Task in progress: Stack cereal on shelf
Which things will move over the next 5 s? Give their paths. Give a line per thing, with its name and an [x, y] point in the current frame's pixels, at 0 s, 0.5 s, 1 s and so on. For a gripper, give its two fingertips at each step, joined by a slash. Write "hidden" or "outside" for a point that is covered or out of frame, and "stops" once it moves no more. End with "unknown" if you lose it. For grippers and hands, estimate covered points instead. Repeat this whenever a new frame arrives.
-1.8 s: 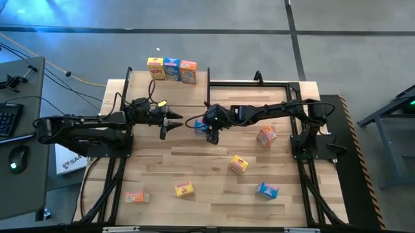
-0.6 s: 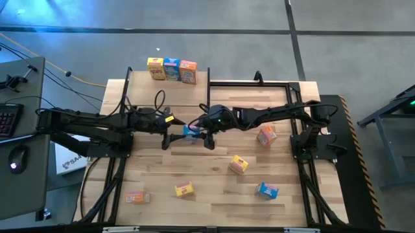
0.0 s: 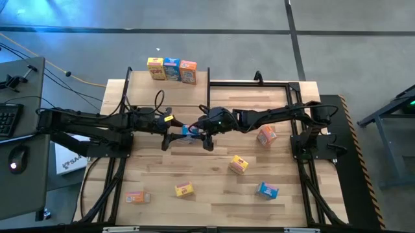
blue cereal box: [190, 133] [182, 120] [174, 89] [174, 87] [174, 86] [174, 86] [174, 86] [172, 83] stops
robot's left gripper: [187, 127]/[187, 135] [178, 113]/[179, 120] [169, 85]/[172, 92] [169, 81]/[174, 90] [159, 74]/[166, 83] [177, 97]/[177, 98] [177, 91]/[178, 91] [175, 90]/[175, 90] [173, 89]/[174, 89] [174, 86]/[174, 86] [180, 88]/[181, 88]
robot's right gripper: [191, 137]/[192, 129] [194, 130]/[195, 118] [195, 130]/[196, 117] [195, 130]/[196, 118] [198, 129]/[199, 118] [207, 123]/[208, 122] stops

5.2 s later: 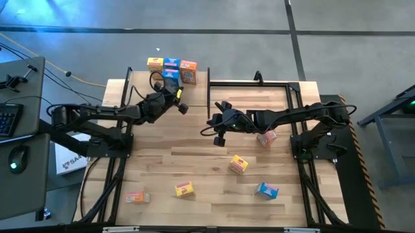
orange cereal box: [267, 136] [267, 136] [267, 136] [267, 136] [267, 136] hidden hidden hidden [265, 135] [242, 118] [204, 91]
robot's left gripper: [183, 87]/[184, 88] [181, 84]/[181, 84] [181, 86]/[181, 86] [171, 86]/[171, 86] [175, 86]/[175, 86] [185, 101]/[185, 101] [184, 107]/[184, 107] [184, 107]/[184, 107] [181, 110]/[181, 111] stops
robot's right gripper: [207, 123]/[207, 123] [207, 123]/[207, 123] [207, 124]/[207, 123] [207, 124]/[207, 124] [207, 124]/[207, 124] [243, 134]/[247, 128] [263, 135]/[272, 127] [263, 136]/[273, 131] [262, 136]/[267, 133] [243, 118]/[246, 114] [208, 90]/[209, 85]

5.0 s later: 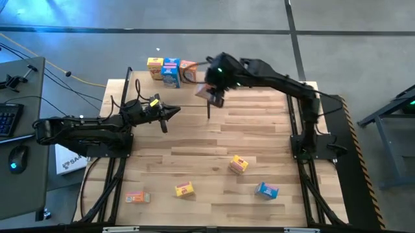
orange cereal box: [204, 91] [198, 88] [196, 87] [194, 86] [192, 85] [189, 83] [186, 82] stops
robot's right gripper: [208, 90]/[209, 85] [200, 88]/[201, 83] [195, 86]/[198, 75] [209, 87]/[210, 82] [202, 91]/[202, 90] [197, 86]/[197, 86] [187, 96]/[187, 96] [181, 88]/[181, 88] [182, 83]/[182, 83] [183, 101]/[183, 101] [202, 115]/[202, 115]

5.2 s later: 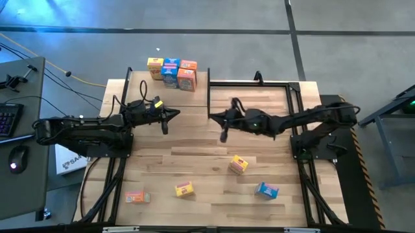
robot's left gripper: [180, 112]/[180, 112] [182, 115]/[182, 115] [186, 127]/[186, 129] [178, 160]/[180, 170] [180, 176]/[184, 189] [182, 179]/[186, 192] [180, 183]/[185, 196] [180, 183]/[184, 198] [180, 178]/[186, 196] [179, 178]/[184, 194] [181, 178]/[182, 190]
robot's right gripper: [209, 116]/[209, 116] [217, 118]/[217, 118] [220, 125]/[220, 125] stops

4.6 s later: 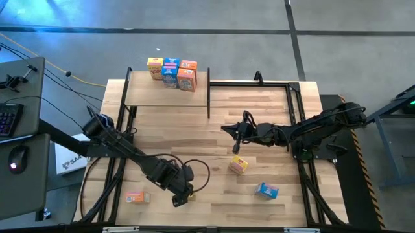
yellow cereal box: [186, 193] [186, 193] [185, 191] [185, 190] [185, 190] [185, 190] [185, 191] [185, 192] [182, 188] [171, 150] [161, 111]
robot's left gripper: [179, 178]/[184, 194] [180, 177]/[180, 188] [181, 172]/[183, 182] [181, 178]/[186, 191] [181, 179]/[185, 192] [181, 178]/[185, 191] [181, 181]/[185, 194] [180, 182]/[184, 195] [183, 183]/[184, 189] [164, 144]/[163, 150] [152, 102]/[153, 107]

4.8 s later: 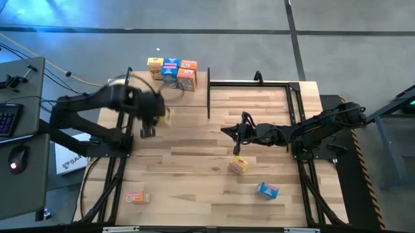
yellow cereal box: [163, 117] [158, 103] [153, 89] [152, 85] [152, 84] [152, 83] [152, 84] [152, 85] [152, 84] stops
robot's left gripper: [157, 116]/[157, 122] [152, 96]/[152, 101] [148, 86]/[149, 91] [149, 81]/[151, 87] [150, 81]/[151, 87] [148, 79]/[151, 87] [146, 75]/[149, 86] [152, 82]/[155, 90] [149, 98]/[149, 98] [148, 89]/[148, 89] [152, 95]/[152, 95]

